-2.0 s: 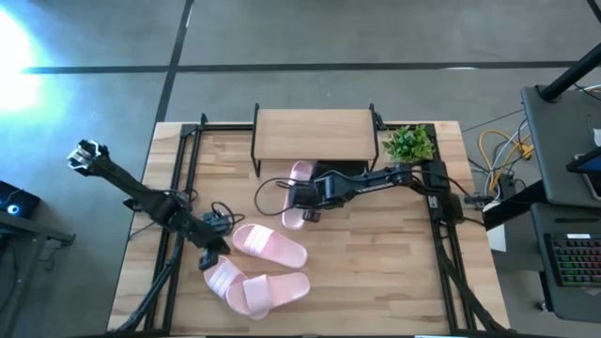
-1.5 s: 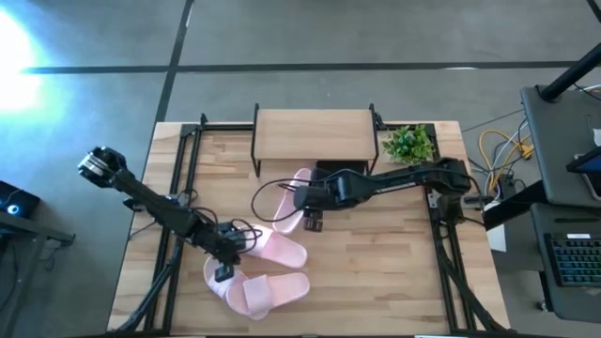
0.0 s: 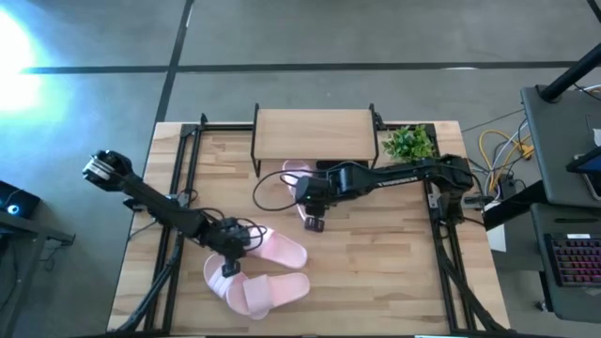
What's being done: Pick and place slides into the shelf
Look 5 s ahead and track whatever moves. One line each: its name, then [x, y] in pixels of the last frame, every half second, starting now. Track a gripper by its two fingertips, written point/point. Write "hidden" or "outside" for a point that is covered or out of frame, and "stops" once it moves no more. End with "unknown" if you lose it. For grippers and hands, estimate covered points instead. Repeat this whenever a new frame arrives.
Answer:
pink slide: [270, 246] [275, 241] [279, 238] [279, 238] [279, 238] [279, 238] [279, 238] [279, 238] [279, 237] [277, 234] [275, 199]
robot's left gripper: [247, 254]/[248, 256] [259, 233]/[259, 235] [251, 228]/[251, 230] [244, 227]/[245, 228] [240, 227]/[240, 229] [240, 228]/[240, 230] [238, 233]/[238, 234] [235, 234]/[235, 236] stops
robot's right gripper: [306, 209]/[307, 204] [309, 217]/[310, 212] [306, 212]/[308, 207] [307, 206]/[306, 193] [309, 207]/[308, 194] [308, 213]/[308, 199] [294, 231]/[291, 217] [284, 233]/[281, 219] [285, 238]/[281, 226] [280, 225]/[278, 215] [274, 205]/[275, 205]

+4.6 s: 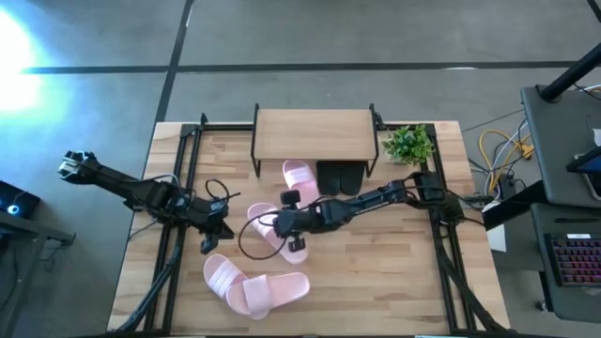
pink slide: [277, 233] [275, 191] [305, 153] [328, 132] stops
pink slide with striped strap: [268, 292] [268, 292] [268, 292] [268, 292] [268, 292] [268, 292] [268, 292] [268, 292] [268, 292] [268, 292] [278, 266]
robot's left gripper: [234, 235]/[234, 236] [233, 235]/[233, 236] [234, 234]/[234, 236] [234, 234]/[234, 236] [234, 234]/[234, 236] [237, 236]/[237, 237] [231, 263]/[231, 264] [224, 272]/[224, 273] stops
robot's right gripper: [279, 223]/[279, 217] [276, 188]/[276, 188] [322, 129]/[322, 129] [338, 123]/[338, 123] [339, 132]/[342, 126] [346, 150]/[352, 140] [319, 228]/[325, 221] [283, 275]/[291, 270] [267, 290]/[274, 287] [259, 294]/[266, 291] [262, 282]/[263, 282]

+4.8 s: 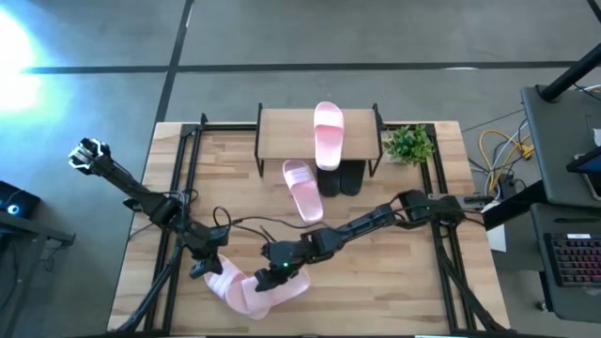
pink slide with striped strap: [268, 291] [294, 228] [290, 216] [286, 217] [282, 218] stops
pink slide: [236, 286] [239, 273] [239, 273] [239, 273] [239, 273] [242, 275] [249, 277] [257, 278] stops
robot's left gripper: [222, 272]/[222, 274] [218, 267]/[218, 269] [221, 263]/[221, 265] [222, 262]/[222, 264] [211, 274]/[211, 275] [217, 274]/[217, 276] [229, 271]/[229, 273] [232, 261]/[232, 262] [228, 272]/[230, 272] [234, 275]/[237, 276] [244, 275]/[245, 276]
robot's right gripper: [257, 291]/[259, 290] [282, 229]/[283, 229] [280, 208]/[280, 208] [271, 222]/[279, 224] [263, 244]/[269, 236] [263, 242]/[269, 235] [263, 243]/[269, 236] [264, 247]/[270, 240] [268, 248]/[275, 240] stops

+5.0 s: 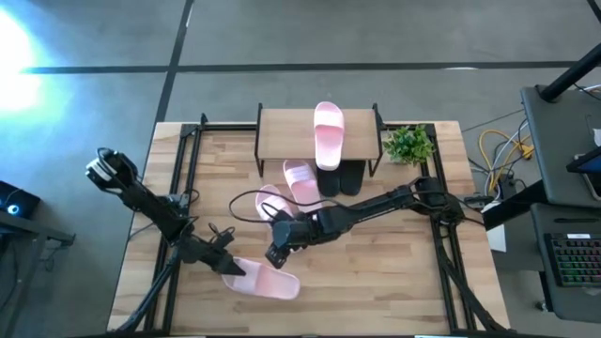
pink slide: [261, 280] [270, 254] [281, 226] [295, 204] [298, 196] [300, 195] [305, 180] [297, 134] [294, 127] [294, 132] [298, 123]
robot's left gripper: [244, 275]/[245, 276] [253, 255]/[253, 255] [263, 215]/[263, 215] [275, 197]/[275, 197] [276, 194]/[276, 194] [276, 192]/[276, 193] [251, 196]/[250, 199] [227, 191]/[229, 194] stops
robot's right gripper: [272, 248]/[278, 240] [282, 235]/[291, 231] [288, 216]/[297, 213] [284, 207]/[292, 205] [286, 196]/[293, 194] [290, 190]/[291, 190] [297, 179]/[297, 179] [301, 114]/[301, 115] [288, 116]/[288, 117] [296, 116]/[297, 117] [289, 111]/[296, 118]

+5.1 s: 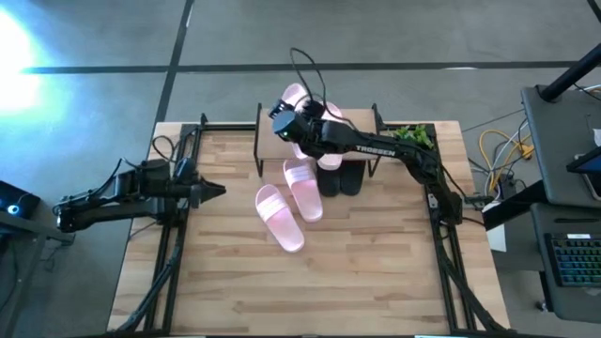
pink slide: [299, 121] [290, 133] [290, 133] [290, 133] [290, 133] [292, 133] [296, 131] stops
robot's left gripper: [226, 189]/[227, 191] [235, 189]/[237, 191] [237, 176]/[238, 180] [273, 155]/[273, 155] [272, 131]/[272, 131] [268, 123]/[268, 123] [278, 120]/[278, 120] [280, 119]/[280, 119] [273, 123]/[273, 123] [274, 123]/[274, 123] [296, 134]/[296, 134]
robot's right gripper: [287, 107]/[295, 113] [293, 122]/[300, 128] [286, 120]/[297, 116] [344, 130]/[344, 130] [394, 124]/[394, 124] [373, 130]/[373, 130] [361, 127]/[361, 127] [346, 125]/[346, 125] [360, 124]/[360, 124] [353, 165]/[353, 165] [345, 173]/[345, 173]

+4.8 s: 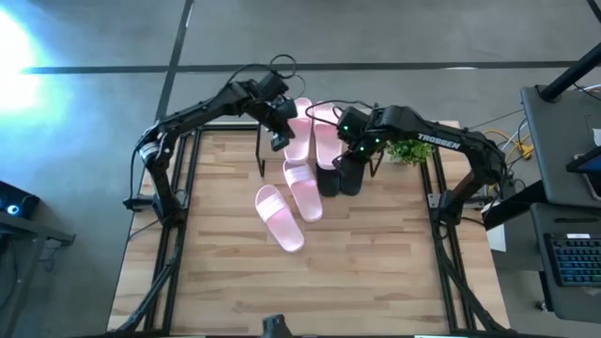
pink slide with striped strap: [280, 219] [280, 219] [280, 219] [280, 219] [280, 219] [280, 219] [286, 217] [296, 214] [295, 212] [291, 204] [287, 196]
robot's left gripper: [291, 134]/[291, 134] [297, 137]/[297, 137] [298, 137]/[298, 137] [300, 134]/[300, 134] [267, 162]/[267, 162] [258, 206]/[258, 206] [258, 218]/[258, 218] [279, 207]/[279, 207] [284, 218]/[284, 218] [315, 251]/[315, 251] [306, 245]/[307, 245]
robot's right gripper: [347, 168]/[347, 168] [335, 179]/[335, 179] [330, 170]/[330, 170] [328, 167]/[328, 167] [348, 165]/[348, 165] [364, 188]/[364, 188] [366, 185]/[366, 185] [367, 183]/[367, 183] [372, 189]/[372, 189] [373, 189]/[373, 189] [378, 188]/[378, 188]

